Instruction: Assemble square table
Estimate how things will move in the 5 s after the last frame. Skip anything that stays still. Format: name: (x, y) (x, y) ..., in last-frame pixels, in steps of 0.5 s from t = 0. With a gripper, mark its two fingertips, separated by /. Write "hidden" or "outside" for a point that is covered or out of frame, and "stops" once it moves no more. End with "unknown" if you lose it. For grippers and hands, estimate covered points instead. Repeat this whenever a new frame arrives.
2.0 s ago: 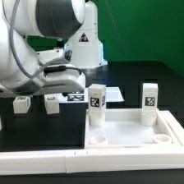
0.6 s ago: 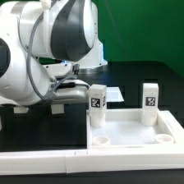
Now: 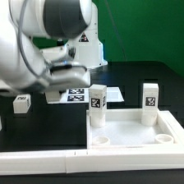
white table leg: (54, 93) (55, 72) (69, 64) (75, 67) (108, 70) (134, 86) (146, 96) (159, 100) (164, 105) (168, 111) (167, 115)
gripper: (49, 91)/(60, 90) (48, 74)/(61, 72) (64, 62)/(78, 59) (68, 64)/(84, 61) (104, 62)/(121, 60) (128, 81)/(146, 78) (128, 88)/(145, 86) (152, 94)/(168, 92) (162, 105)/(178, 102) (161, 109)/(177, 107) (159, 109)/(175, 107)

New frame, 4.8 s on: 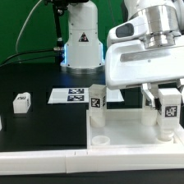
white table leg: (168, 114) (166, 116) (167, 119) (166, 119) (167, 118) (167, 118) (167, 119) (166, 119) (165, 119) (165, 120) (163, 120)
gripper: (160, 108)/(176, 106) (156, 112)/(173, 110) (158, 114)/(174, 113) (152, 116)/(182, 113) (158, 116)/outside (147, 113)/(182, 105) (152, 109)/outside (159, 108)/(177, 108) (156, 108)/(168, 113) (160, 104)/(169, 113) (161, 102)/outside

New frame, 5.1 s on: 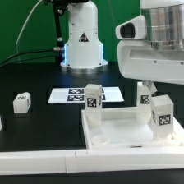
white table leg: (162, 120) (162, 120) (165, 120) (169, 120) (166, 119) (166, 119) (166, 120) stops
gripper: (159, 103)/outside (145, 112)/outside (153, 116)/outside (162, 116)/(181, 114) (157, 111)/(175, 112) (163, 113)/(174, 116) (161, 114)/(169, 118) (151, 110)/outside (155, 113)/outside (161, 112)/(182, 110) (161, 112)/(176, 115)

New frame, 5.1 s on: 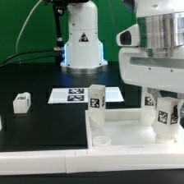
gripper: (163, 112)/(177, 115) (165, 112)/(179, 117) (148, 114)/outside (148, 115)/(182, 110) (157, 113)/(174, 112) (159, 111)/(174, 114) (161, 110)/(170, 115) (152, 112)/outside (148, 116)/outside (155, 115)/(177, 113) (157, 113)/(173, 116)

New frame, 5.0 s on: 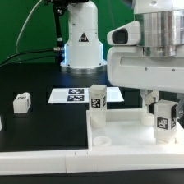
gripper: (157, 113)/(173, 116) (162, 112)/(169, 118) (161, 112)/(166, 118) (154, 113)/outside (154, 117)/outside (159, 116)/(176, 117) (164, 116)/(173, 121) (161, 115)/(177, 123) (151, 115)/outside (152, 117)/outside (161, 115)/(177, 118)

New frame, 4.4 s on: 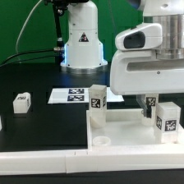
white table leg: (167, 123) (167, 123) (168, 123) (166, 123) (163, 123) stops
white square tabletop: (130, 130) (130, 130) (130, 130) (129, 129) (127, 129) stops
gripper: (152, 117)/outside (160, 116)/(177, 117) (163, 114)/(174, 119) (165, 113)/(169, 120) (164, 114)/(162, 121) (153, 101)/(152, 114) (148, 102)/(149, 114) (120, 93)/(133, 98) (98, 94)/(123, 98) (69, 90)/(99, 90) (32, 92)/(64, 90)

